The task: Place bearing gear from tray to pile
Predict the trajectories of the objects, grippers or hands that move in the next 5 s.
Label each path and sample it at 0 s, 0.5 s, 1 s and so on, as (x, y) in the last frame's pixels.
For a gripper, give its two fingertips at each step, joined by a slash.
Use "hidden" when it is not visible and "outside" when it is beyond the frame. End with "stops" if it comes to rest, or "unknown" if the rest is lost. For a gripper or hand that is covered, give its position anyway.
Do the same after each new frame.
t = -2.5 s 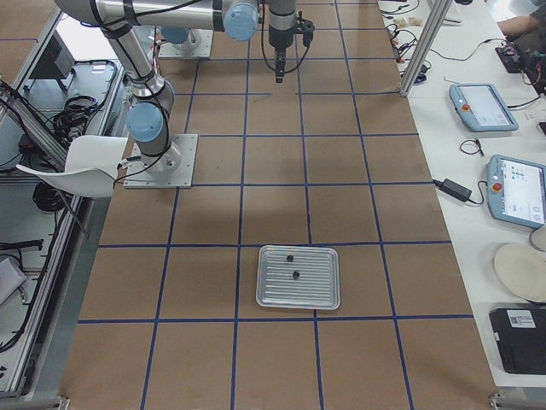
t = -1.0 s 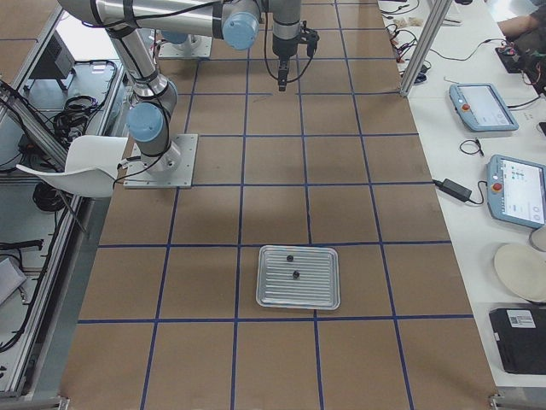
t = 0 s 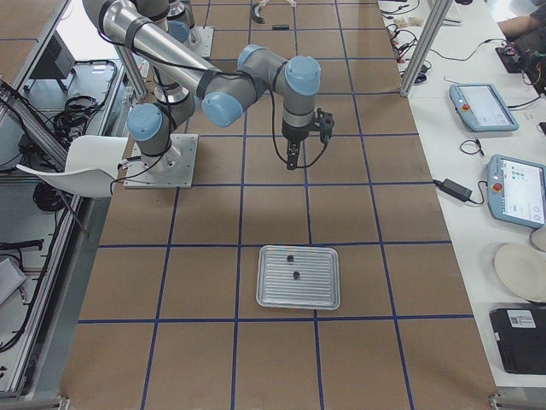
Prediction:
small black bearing gear: (290, 258) (290, 258) (290, 258) hidden hidden hidden hidden hidden hidden (309, 186) (307, 148)
robot's right gripper: (293, 145)/(291, 168) (294, 202)/(299, 227) (298, 233)/(306, 257) (288, 252)/(293, 270) (286, 253)/(290, 270) (286, 255)/(290, 269) (285, 254)/(290, 269) (286, 259)/(288, 264) (291, 237)/(293, 242) (310, 172)/(311, 177) (313, 117)/(314, 121)

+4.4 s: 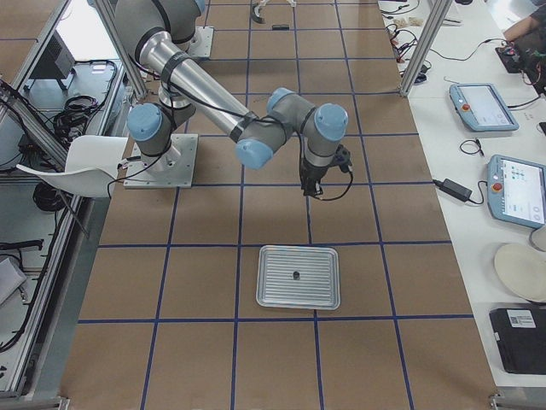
small black bearing gear: (309, 194) (307, 156) (306, 118) (294, 95) (281, 91) (281, 91) hidden hidden (281, 95) (283, 91) (286, 86)
robot's left gripper: outside outside outside outside outside/(296, 7) (289, 27)/(291, 37) (280, 58)/(281, 70) (276, 75)/(277, 88) (279, 84)/(281, 96) (280, 88)/(281, 98) (281, 91)/(282, 95)
robot's right gripper: (307, 184)/(308, 188) (315, 126)/(316, 130) (302, 97)/(302, 100) (283, 87)/(283, 91) (281, 83)/(280, 89) (306, 90)/(304, 106) (315, 135)/(316, 156) (302, 188)/(306, 211) (291, 230)/(297, 255) (294, 251)/(301, 275) (299, 261)/(306, 285)

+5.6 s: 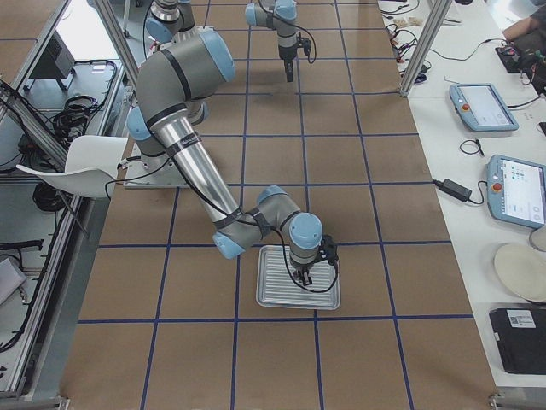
small black bearing gear: (305, 281) (305, 274) (305, 267) (309, 244) (312, 196) (306, 131) (299, 108) (291, 98) (285, 91) (283, 90) (280, 89)
robot's left gripper: (292, 64)/(293, 67) (292, 35)/(292, 39) (286, 21)/(286, 24) (282, 18)/(283, 21) (283, 11)/(283, 19) (286, 5)/(287, 15) outside/(294, 5) outside outside outside outside
robot's right gripper: (298, 267)/(301, 281) (296, 268)/(298, 275) (296, 259)/(298, 265) (303, 229)/(304, 236) (314, 174)/(315, 180) (308, 117)/(306, 122) (299, 96)/(297, 100) (291, 90)/(289, 94) (283, 86)/(281, 90) (285, 83)/(281, 90) (301, 81)/(295, 97)

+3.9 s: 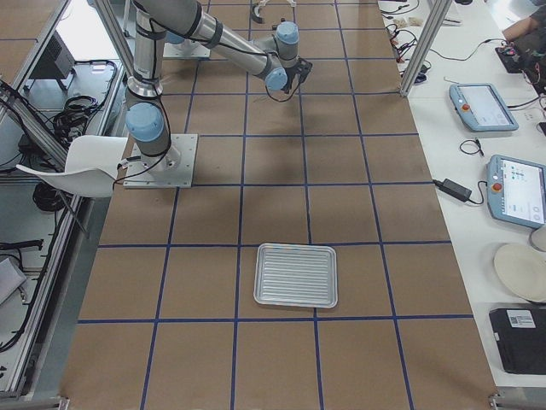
robot's left gripper: outside outside outside outside/(282, 7) (282, 42)/(284, 54) (278, 69)/(279, 82) (275, 79)/(276, 92) (277, 84)/(278, 96) (277, 89)/(277, 95) (281, 85)/(281, 89) (289, 60)/(290, 64)
robot's right gripper: (285, 88)/(283, 92) (283, 85)/(280, 90) (298, 80)/(292, 95) (302, 81)/(296, 98) (297, 76)/(292, 93) (297, 72)/(292, 90) (292, 83)/(287, 101) (292, 81)/(288, 99) (293, 71)/(290, 88) (292, 65)/(288, 82) (292, 65)/(289, 81)

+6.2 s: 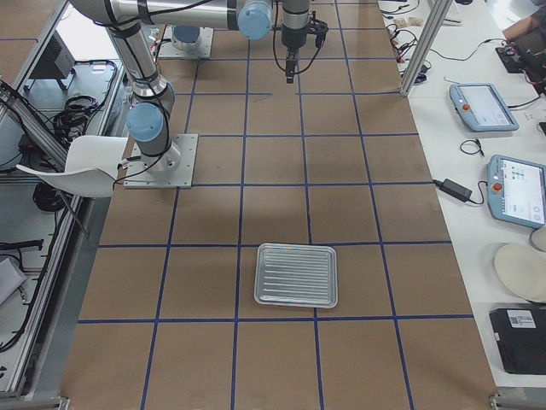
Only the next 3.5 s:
robot's left gripper: (287, 13)/(286, 17) (284, 10)/(283, 13) (284, 14)/(284, 18) (285, 16)/(284, 19) (286, 8)/(284, 18) (287, 1)/(286, 11) outside/(292, 2) outside

